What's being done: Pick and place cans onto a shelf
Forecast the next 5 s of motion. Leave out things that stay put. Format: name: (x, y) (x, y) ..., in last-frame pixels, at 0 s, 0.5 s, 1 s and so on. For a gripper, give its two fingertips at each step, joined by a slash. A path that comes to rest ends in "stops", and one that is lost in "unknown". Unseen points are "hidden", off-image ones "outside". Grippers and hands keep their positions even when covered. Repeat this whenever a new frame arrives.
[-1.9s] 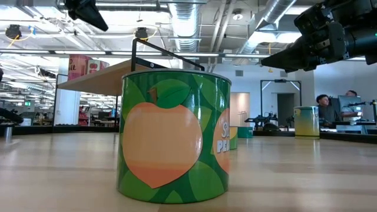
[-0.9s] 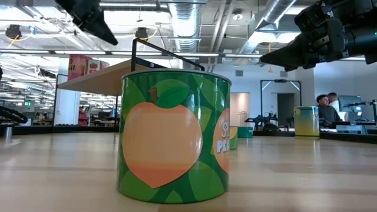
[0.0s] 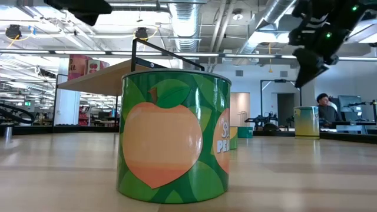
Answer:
yellow and blue carrots can: (307, 122) (307, 122) (306, 122) (306, 118) (294, 110) (245, 101) (209, 104) (204, 109) stops
robot's left gripper: (111, 10)/(111, 10) (106, 21)/(106, 21) (107, 22)/(107, 22) (107, 22)/(107, 22) (106, 21)/(106, 21) (102, 15)/(102, 15) (94, 10)/(94, 10) (93, 14)/(93, 14) outside outside outside
robot's right gripper: (295, 89)/(297, 88) (300, 99)/(306, 97) (302, 113)/(307, 111) (301, 106)/(301, 106) (307, 64)/(307, 65) (242, 51)/(242, 51) (210, 37)/(205, 41) outside (250, 10)/(248, 11) (254, 49)/(253, 49) (254, 51)/(254, 51)

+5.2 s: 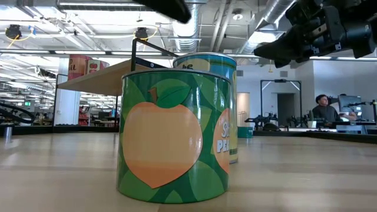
yellow and blue carrots can: (204, 109) (212, 110) (204, 99) (203, 3) (138, 12) (106, 48) (104, 55) stops
robot's left gripper: (188, 22)/(183, 20) (192, 71)/(181, 74) (195, 57)/(195, 57) outside outside (108, 33)/(108, 33) (110, 38)/(110, 38) (112, 38)/(112, 37) (116, 35)/(116, 34) (120, 13)/(120, 11) outside

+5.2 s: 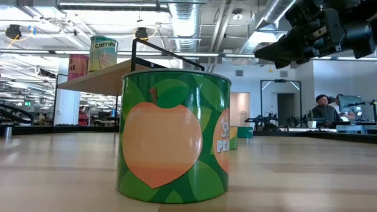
robot's left gripper: outside outside outside outside outside (205, 3)/(205, 3) (213, 33)/(213, 33) outside outside (81, 4)/(81, 4) (85, 5)/(85, 5)
robot's right gripper: (255, 53)/(254, 54) (255, 55)/(255, 56) (253, 57)/(253, 58) (259, 51)/(259, 51) (258, 53)/(257, 53) (265, 48)/(264, 48) (269, 40)/(268, 40) (257, 59)/(252, 63) (230, 99)/(223, 100) (223, 140)/(219, 135) (222, 56)/(221, 57)

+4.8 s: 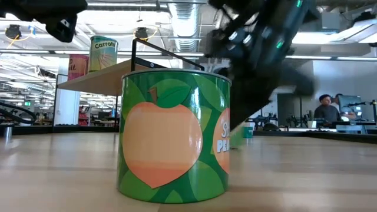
short green and orange can: (224, 136) hidden (136, 49) (132, 53) (127, 58) (121, 63) stops
robot's left gripper: (84, 3)/(84, 3) (86, 10)/(86, 10) (81, 11)/(81, 11) (80, 13)/(80, 13) (80, 14)/(80, 14) (80, 14)/(80, 14) (79, 18)/(79, 18) (64, 6)/(64, 6) outside outside outside
robot's right gripper: (227, 130)/(226, 130) outside (139, 35)/(139, 35) (125, 45)/(125, 45) (120, 59)/(120, 59) (117, 57)/(119, 59) (136, 11)/(136, 12) (176, 16)/(176, 16) (231, 63)/(231, 63) (238, 64)/(238, 64) (239, 56)/(239, 56)

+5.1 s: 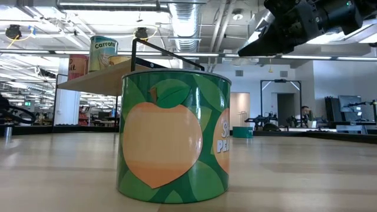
green sliced peaches can: (174, 135) (174, 135) (174, 135) (174, 135) (178, 133) (184, 98) (186, 0) hidden (144, 42) (143, 55) hidden
robot's left gripper: outside outside outside (133, 41)/(94, 34) (167, 76)/(124, 85) (151, 87)/(149, 87) outside outside (150, 39)/(150, 39) (144, 59)/(144, 59) (136, 58)/(136, 58)
robot's right gripper: (239, 54)/(238, 54) (237, 50)/(237, 50) (237, 50)/(237, 50) (238, 51)/(238, 52) (239, 44)/(239, 45) (239, 45)/(239, 45) (239, 45)/(239, 45) (239, 45)/(239, 46) (236, 50)/(236, 50) stops

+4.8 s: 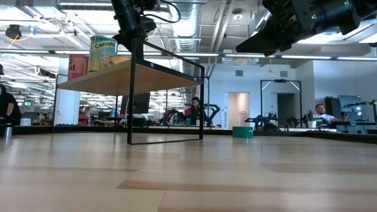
robot's left gripper: (142, 61)/(142, 61) (138, 57)/(138, 57) (135, 60)/(135, 60) (135, 68)/(135, 68) (134, 69)/(135, 68) (134, 63)/(137, 61) (137, 46)/(140, 45) (131, 20)/(131, 17) outside outside outside
robot's right gripper: (236, 49)/(236, 50) (234, 45)/(234, 45) (235, 45)/(234, 46) (235, 45)/(234, 46) (235, 45)/(234, 46) (235, 45)/(234, 46) (235, 45)/(234, 46) (235, 46)/(235, 47) (262, 36)/(262, 36) outside outside

